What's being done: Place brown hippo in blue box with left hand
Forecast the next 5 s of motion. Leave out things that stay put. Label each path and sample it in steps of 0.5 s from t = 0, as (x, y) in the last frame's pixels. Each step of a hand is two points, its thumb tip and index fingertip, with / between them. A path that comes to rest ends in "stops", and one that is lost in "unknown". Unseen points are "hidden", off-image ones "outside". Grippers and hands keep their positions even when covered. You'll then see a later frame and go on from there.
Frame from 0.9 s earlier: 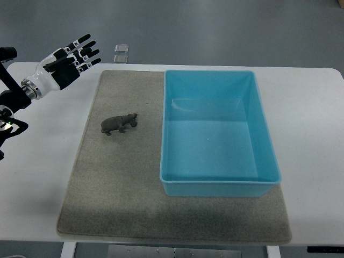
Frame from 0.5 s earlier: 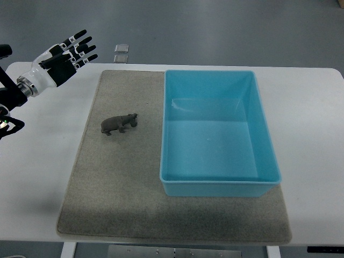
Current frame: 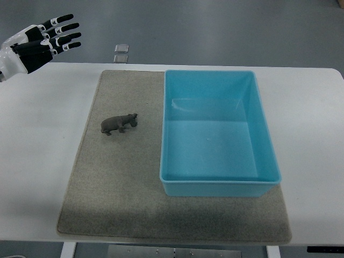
brown toy hippo: (119, 124) (119, 124) (119, 124) (119, 124) (119, 124) (119, 124) (119, 124) (117, 119) (107, 89) (143, 63) (201, 94)
black and white robot hand: (71, 39)/(73, 16) (57, 66)/(65, 31) (72, 110)/(90, 71) (95, 127)/(115, 89) (108, 136)/(127, 100) (111, 134)/(126, 108) (113, 131)/(126, 116) (113, 125)/(124, 113) (104, 96)/(116, 84) (137, 71)/(153, 58) (195, 100)/(210, 90)

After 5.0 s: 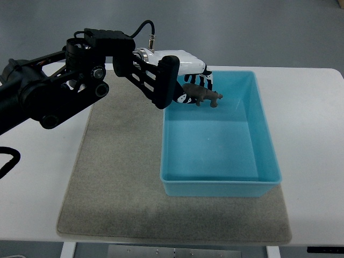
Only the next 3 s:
brown toy hippo: (202, 95) (205, 114) (206, 126) stops
black and white robot hand: (196, 100)/(211, 90) (200, 114)/(219, 100) (200, 114)/(227, 88) (183, 91)/(212, 55) (148, 71)/(167, 44) (113, 51)/(123, 33) (91, 39)/(96, 27)

